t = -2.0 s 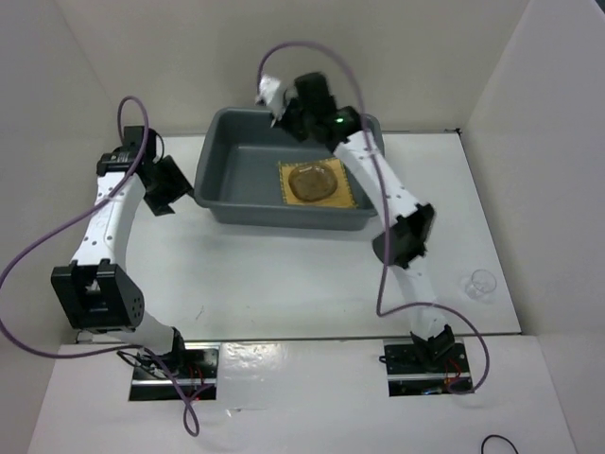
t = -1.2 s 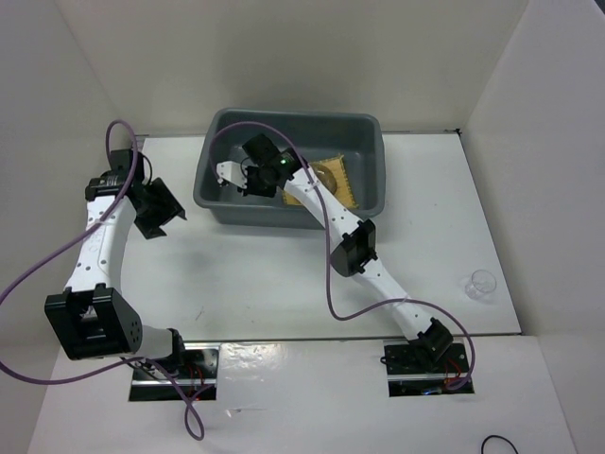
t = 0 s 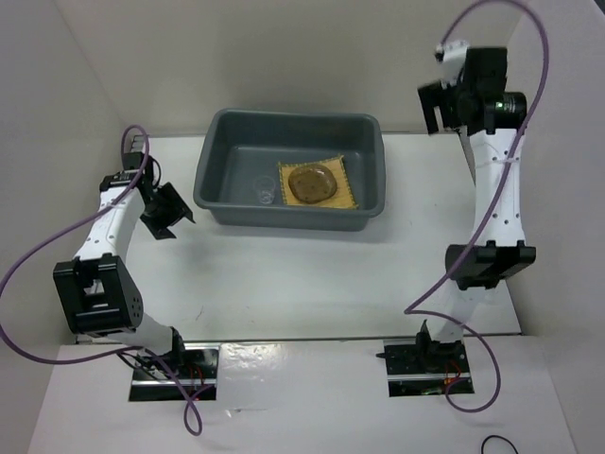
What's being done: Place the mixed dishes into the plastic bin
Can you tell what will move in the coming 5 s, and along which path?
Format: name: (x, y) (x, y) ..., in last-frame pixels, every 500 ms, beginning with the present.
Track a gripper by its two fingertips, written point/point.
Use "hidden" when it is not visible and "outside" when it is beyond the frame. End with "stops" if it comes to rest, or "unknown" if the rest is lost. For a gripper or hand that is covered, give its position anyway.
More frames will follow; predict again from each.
robot's left gripper: (175, 236)/(193, 222) (187, 234)/(204, 221) (186, 231)/(203, 218) (189, 241)/(206, 229) (189, 240)/(205, 227) (187, 245)/(203, 232) (187, 252)/(204, 239) (189, 259)/(205, 245) stops
robot's right gripper: (429, 123)/(463, 110) (460, 254)/(493, 246) (458, 281)/(488, 275) (463, 284)/(464, 283) (369, 131)/(372, 128) (267, 146)/(268, 143) (262, 160)/(263, 155) (267, 170)/(267, 164) (268, 165)/(268, 159) (264, 163)/(264, 158) (264, 169)/(267, 149)

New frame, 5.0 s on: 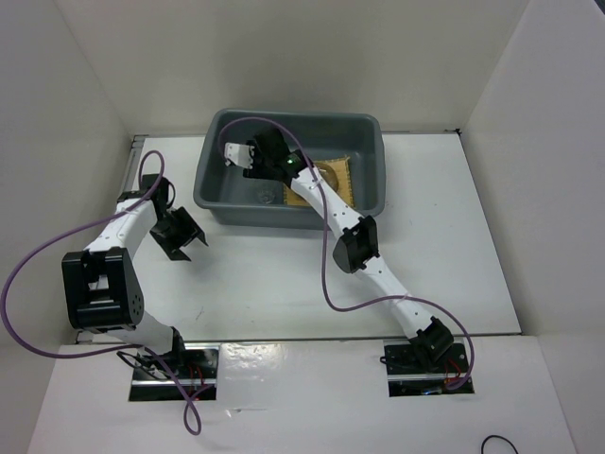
clear plastic cup: hidden hidden (272, 154) (269, 148) (268, 141) (268, 139) (268, 139) (266, 138) (261, 137) (246, 132) (237, 146)
robot's left gripper: (190, 258)/(206, 244) (206, 157)/(219, 142) (243, 142)/(254, 127) (259, 147)/(272, 132) (256, 157)/(270, 143) (255, 140)/(272, 127) (256, 128)/(273, 118) (257, 138)/(276, 130) (263, 144)/(267, 142) (253, 125)/(253, 125) (243, 144)/(243, 144)
robot's right gripper: (264, 169)/(266, 151) (325, 129)/(346, 109) (392, 119)/(421, 108) (410, 124)/(443, 112) (409, 134)/(441, 122) (410, 144)/(441, 132) (413, 147)/(445, 135) (414, 147)/(446, 135) (412, 150)/(443, 138) (411, 149)/(441, 137) (404, 149)/(433, 136)

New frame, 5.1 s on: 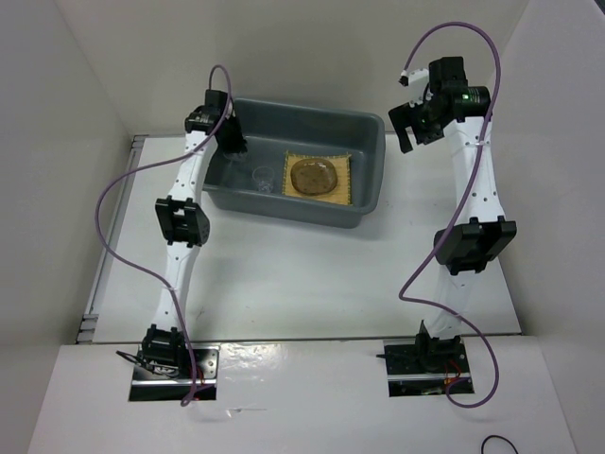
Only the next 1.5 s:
clear plastic cup: (235, 150) (247, 173) (250, 176) (253, 176)
robot's left gripper: (245, 150)/(245, 150) (254, 172)/(255, 172) (236, 164)/(263, 160) (203, 95)/(236, 85)

